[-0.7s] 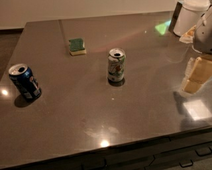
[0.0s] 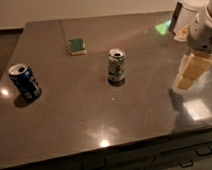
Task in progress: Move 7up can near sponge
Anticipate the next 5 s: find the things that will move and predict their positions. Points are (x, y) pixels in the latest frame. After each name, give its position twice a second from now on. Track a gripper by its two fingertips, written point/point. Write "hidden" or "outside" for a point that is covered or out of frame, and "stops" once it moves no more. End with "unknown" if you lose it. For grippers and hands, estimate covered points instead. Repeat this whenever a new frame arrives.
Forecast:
green and white 7up can: (116, 65) (116, 65) (116, 65) (116, 65) (116, 65) (116, 65) (116, 65) (117, 63) (113, 58) (106, 50) (102, 45)
robot gripper: (178, 91)/(176, 38) (162, 81)/(166, 33) (148, 76)/(154, 33) (134, 74)/(142, 34) (123, 75)/(133, 36) (116, 76)/(126, 40) (113, 75)/(121, 45) (114, 69)/(118, 52) (110, 61)/(114, 49) (104, 52)/(108, 41) (98, 48)/(103, 37)

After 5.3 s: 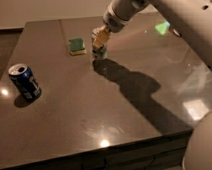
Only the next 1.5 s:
green and white 7up can: (99, 44) (96, 44) (94, 44) (93, 45)
robot gripper: (96, 46)/(100, 35) (92, 46)/(97, 35) (90, 46)/(95, 36) (89, 47)/(94, 37)

